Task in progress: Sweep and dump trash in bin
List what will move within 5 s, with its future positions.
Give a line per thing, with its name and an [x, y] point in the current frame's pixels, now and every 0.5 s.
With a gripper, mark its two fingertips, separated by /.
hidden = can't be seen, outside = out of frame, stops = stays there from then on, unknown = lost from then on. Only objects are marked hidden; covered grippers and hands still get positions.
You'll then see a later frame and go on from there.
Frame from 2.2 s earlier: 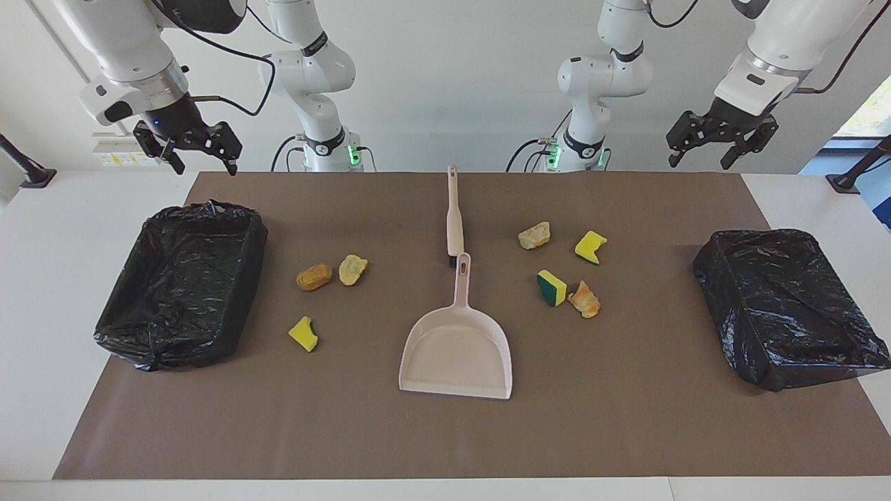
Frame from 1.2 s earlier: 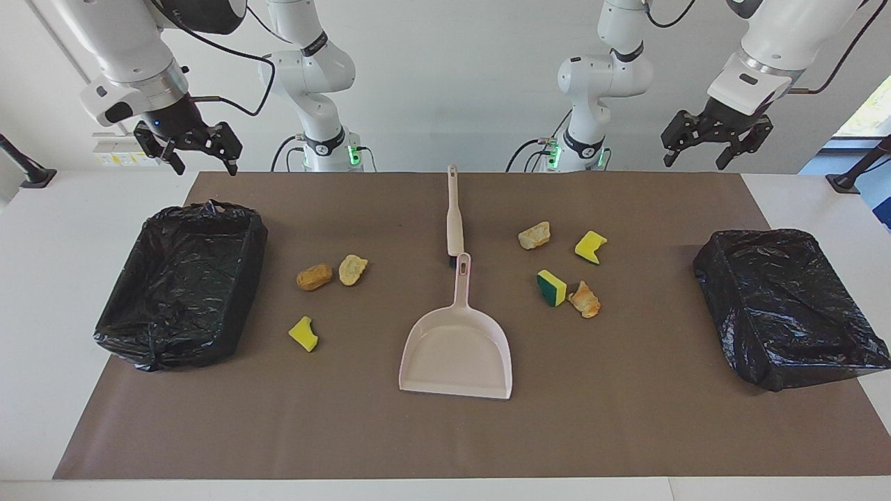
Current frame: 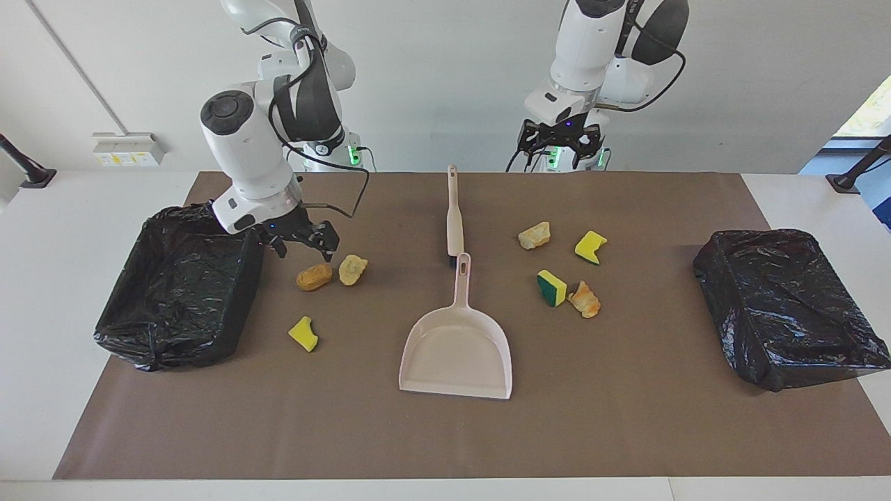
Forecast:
pale pink dustpan: [457, 344] [457, 344] [457, 344] [457, 344] [457, 344] [457, 344] [457, 344] [457, 344] [450, 344] [452, 342] [459, 322]
beige hand brush: [454, 223] [454, 223] [454, 223] [458, 226] [467, 231] [535, 251] [570, 271] [569, 243] [604, 244] [627, 252] [621, 251]
yellow and green sponge piece: [551, 288] [551, 288] [551, 288] [551, 288] [551, 288] [563, 292] [603, 304] [594, 295] [576, 299] stops
orange croissant piece: [585, 299] [585, 299] [585, 299] [585, 299] [585, 299] [589, 297] [605, 288] [609, 280] [605, 281] stops
robot's left gripper: [528, 165]/[570, 167] [468, 183]/[505, 182] [441, 200]/[474, 199] [444, 193]/[464, 193] [477, 191]/[486, 190] [517, 229]/[526, 227] [544, 232]/[553, 229] [542, 197]/[552, 194] [580, 205]/[590, 203] [608, 220]/[617, 218] [587, 218]/[596, 215]
robot's right gripper: [289, 256]/[331, 260] [335, 268]/[376, 275] [388, 274]/[425, 284] [388, 275]/[426, 286] [388, 275]/[426, 285] [418, 277]/[456, 285] [438, 276]/[476, 281] [437, 274]/[474, 278] [447, 279]/[463, 280] [443, 280]/[457, 279] [416, 240]/[429, 235]

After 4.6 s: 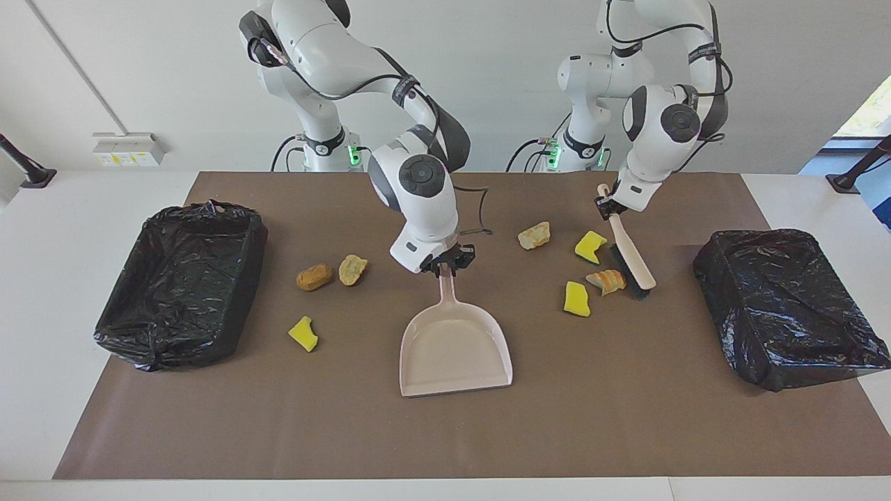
pale pink dustpan: [454, 341] [461, 313] [443, 248] [447, 245] [456, 251] [460, 252] [461, 250] stops
beige hand brush: [629, 252] [617, 250] [577, 249] [592, 247] [567, 252] [526, 246] [507, 216] [526, 199] [520, 209] [492, 216] [511, 227]
beige bread chunk: [535, 235] [535, 235] [532, 234] [533, 235] [530, 232] [526, 220] [524, 224] [520, 224] [509, 225] [476, 224] [473, 227]
yellow sponge piece: [590, 246] [588, 246] [552, 245] [558, 243] [547, 242] [529, 232] [520, 241] [517, 242] [511, 244] [477, 253] [480, 262]
yellow and green sponge piece: [576, 299] [576, 299] [560, 303] [559, 303] [556, 305] [537, 304] [525, 301] stops
orange croissant piece: [606, 281] [599, 281] [562, 283] [562, 282] [545, 281] [505, 273] [476, 266] [474, 261] [475, 258] [457, 259] [454, 260]
robot's left gripper: [605, 218]/[614, 216] [577, 217]/[586, 214] [552, 218]/[561, 216] [571, 216]/[580, 214] [544, 219]/[553, 218] [486, 201]/[495, 202] [493, 168]/[502, 167] [509, 165]/[516, 160] [498, 184]/[505, 181] [483, 183]/[492, 184] [502, 185]/[511, 186]
robot's right gripper: [438, 275]/[452, 273] [403, 226]/[414, 219] [386, 216]/[393, 207] [391, 223]/[396, 213] [399, 232]/[404, 222] [404, 231]/[408, 221] [403, 232]/[408, 222] [404, 237]/[405, 226] stops

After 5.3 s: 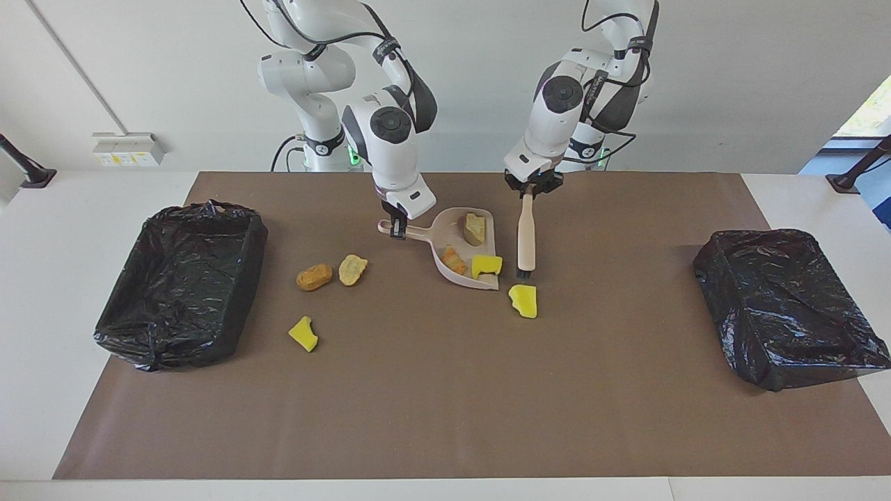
pale pink dustpan: [461, 244] [459, 246] [461, 250] [461, 250] [461, 250] [461, 250] [460, 251] [453, 255] [429, 265] [417, 269] [393, 269]
beige hand brush: [526, 234] [564, 281] [544, 294] [507, 263] [491, 237] [501, 226] [510, 210] [519, 197] [504, 188] [482, 189] [477, 189]
beige bread chunk: [475, 228] [475, 232] [479, 237] [477, 236] [467, 232] [468, 232] [469, 231] [461, 235] [440, 243] [428, 247] [405, 247]
yellow sponge piece: [486, 266] [484, 271] [481, 275] [474, 266] [464, 253] [467, 253] [467, 254] [460, 258] [437, 268] [424, 272] [401, 272]
yellow and green sponge piece: [523, 301] [523, 301] [524, 295] [497, 264] [480, 242] [479, 241] [486, 244] [478, 250] [456, 260] [446, 264] [424, 262]
orange croissant piece: [454, 260] [452, 263] [451, 266] [451, 266] [450, 266] [450, 266] [449, 266] [441, 271] [417, 281] [403, 285] [378, 286]
robot's left gripper: [522, 197]/[531, 198] [565, 239]/[575, 241] [559, 256]/[568, 260] [516, 222]/[524, 226] [488, 200]/[498, 201] [480, 184]/[490, 182] [490, 169]/[500, 167] [508, 161]/[517, 159] [489, 157]/[498, 156] [467, 161]/[476, 160] [462, 163]/[478, 162]
robot's right gripper: [401, 239]/[403, 228] [401, 239]/[403, 228] [401, 238]/[405, 227] [401, 238]/[405, 227] [401, 238]/[405, 227] [401, 238]/[405, 227] [401, 238]/[405, 227] [395, 240]/[399, 230] [366, 247]/[371, 236] [355, 250]/[360, 239] [326, 257]/[332, 244]

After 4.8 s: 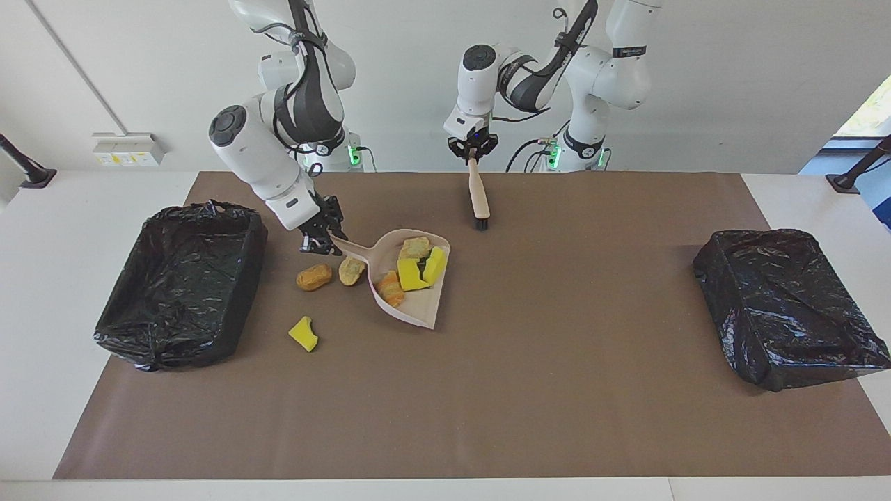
pale pink dustpan: [404, 271] [379, 267] [355, 260] [324, 243] [280, 217] [238, 201] [194, 203] [153, 220] [146, 241] [148, 243] [128, 221]
beige bread chunk: [415, 249] [392, 244] [370, 236] [340, 218] [298, 194] [258, 179] [216, 181] [181, 200] [177, 221] [197, 236] [203, 243]
yellow sponge piece: [412, 274] [388, 270] [365, 263] [334, 246] [291, 219] [249, 204] [206, 206] [168, 225] [186, 253] [217, 262] [223, 260]
yellow and green sponge piece: [434, 264] [412, 260] [391, 254] [361, 236] [318, 210] [277, 195] [235, 199] [202, 223] [201, 270] [209, 292] [210, 291]
orange croissant piece: [390, 288] [364, 284] [339, 277] [307, 261] [263, 234] [221, 217] [176, 217] [136, 234] [154, 262] [188, 274] [195, 277]
robot's left gripper: [465, 163]/[474, 163] [464, 162]/[493, 160] [515, 171]/[552, 172] [576, 145]/[618, 150] [633, 138]/[681, 143] [673, 151]/[724, 157] [675, 149]/[726, 155] [682, 150]/[733, 155] stops
robot's right gripper: [340, 254]/[345, 242] [307, 249]/[313, 236] [290, 238]/[297, 225] [249, 220]/[256, 208] [200, 193]/[208, 181] [157, 171]/[166, 159] [116, 167]/[125, 155] [62, 178]/[74, 167] [61, 206]/[73, 195] [67, 204]/[78, 192] [43, 177]/[55, 165]

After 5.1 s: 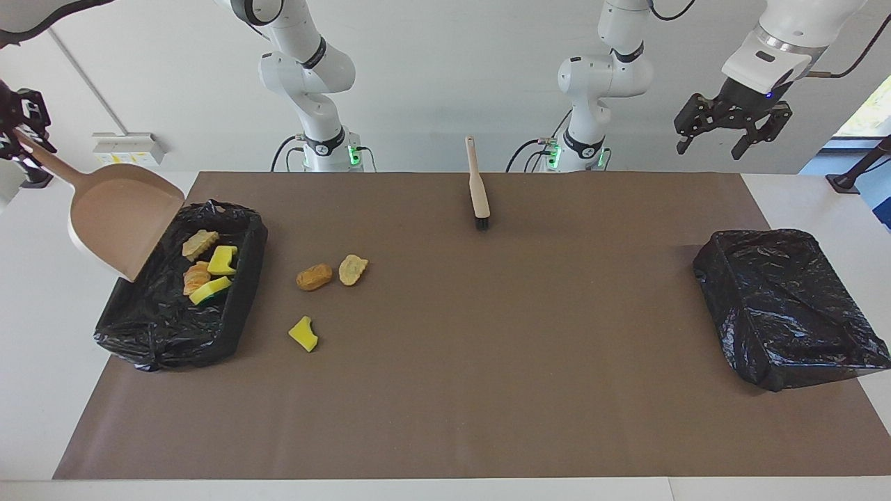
pale pink dustpan: [121, 213] [179, 223] [251, 242] [358, 306] [439, 332] [499, 325] [492, 356] [510, 350] [505, 338] stops
robot's left gripper: [685, 150]/[736, 154] [685, 150]/[736, 154] [685, 150]/[736, 154] [685, 150]/[736, 154] [685, 150]/[736, 154] [685, 150]/[736, 154] [685, 150]/[736, 154] [685, 150]/[736, 154] [684, 150]/[736, 154] [679, 153]/[731, 157] [605, 213]/[653, 217]
robot's right gripper: [36, 164]/[49, 151] [60, 128]/[75, 117] [185, 167]/[203, 157] [312, 241]/[330, 233] [414, 273]/[431, 268] [479, 261]/[494, 259] [480, 287]/[494, 286] [495, 283]/[509, 282] [495, 275]/[508, 275] [473, 269]/[508, 269] [442, 210]/[484, 212]

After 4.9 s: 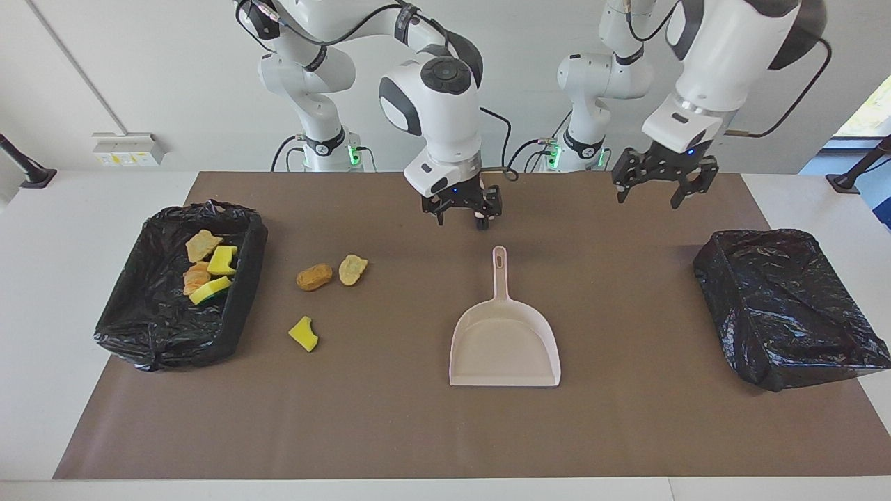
pale pink dustpan: [504, 338] [504, 338] [504, 338] [504, 338] [504, 333] [509, 314] [499, 300] [484, 287] [475, 276] stops
beige hand brush: [477, 189] [477, 189] [477, 189] [477, 189] [477, 189] [477, 189] [477, 192] [462, 185] [419, 178] [359, 203] [308, 233]
robot's left gripper: [624, 200]/[673, 205] [528, 266]/[571, 267] [484, 284]/[522, 285] [488, 285]/[518, 286] [496, 285]/[508, 286] [546, 265]/[557, 272] [540, 262]/[548, 271] [534, 261]/[539, 271] [522, 252]/[526, 263] stops
robot's right gripper: [443, 223]/[485, 225] [447, 156]/[484, 153] [445, 139]/[478, 135] [458, 153]/[489, 148] [459, 152]/[489, 147] [464, 154]/[485, 151] [471, 157]/[480, 156] [462, 151]/[471, 151] [421, 142]/[430, 144] [361, 163]/[371, 166] [300, 186]/[311, 189]

